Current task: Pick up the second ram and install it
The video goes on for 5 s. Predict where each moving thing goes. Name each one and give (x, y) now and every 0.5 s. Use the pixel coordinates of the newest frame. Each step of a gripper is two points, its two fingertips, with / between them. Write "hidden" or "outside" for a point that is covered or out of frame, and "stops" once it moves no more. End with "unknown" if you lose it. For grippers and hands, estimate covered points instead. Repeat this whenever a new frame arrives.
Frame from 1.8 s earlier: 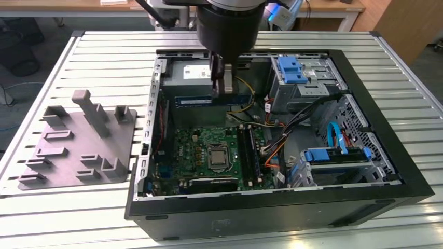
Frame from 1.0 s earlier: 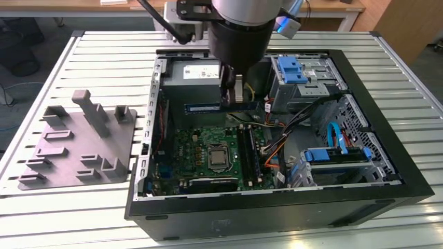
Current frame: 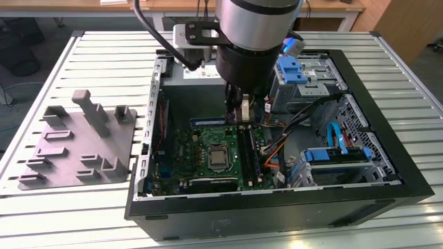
blue RAM stick: (226, 121) (232, 125) (237, 129) (242, 132) (244, 134) stops
gripper: (230, 124)/(231, 125) (235, 128)/(235, 130) (240, 131)/(240, 133) (245, 134)/(245, 136) stops

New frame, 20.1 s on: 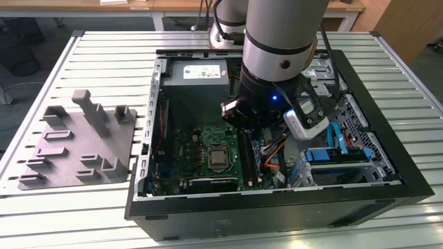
blue RAM stick: (251, 134) (251, 135) (251, 136) (251, 138) (251, 139) (251, 141) (251, 142) (251, 143) stops
gripper: (255, 139)/(253, 139) (255, 139)/(253, 139) (255, 139)/(253, 139) (255, 140)/(253, 140) (254, 141)/(252, 142) (254, 144)/(252, 144) (253, 145)/(252, 145) (253, 146)/(251, 146) stops

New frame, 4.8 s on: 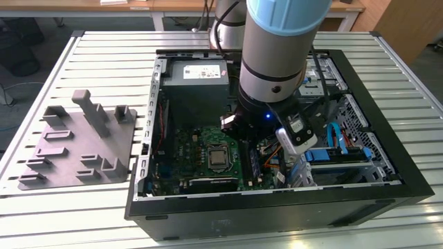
blue RAM stick: (251, 146) (251, 147) (250, 148) (250, 149) (250, 149) (250, 150) (249, 151) (249, 152) stops

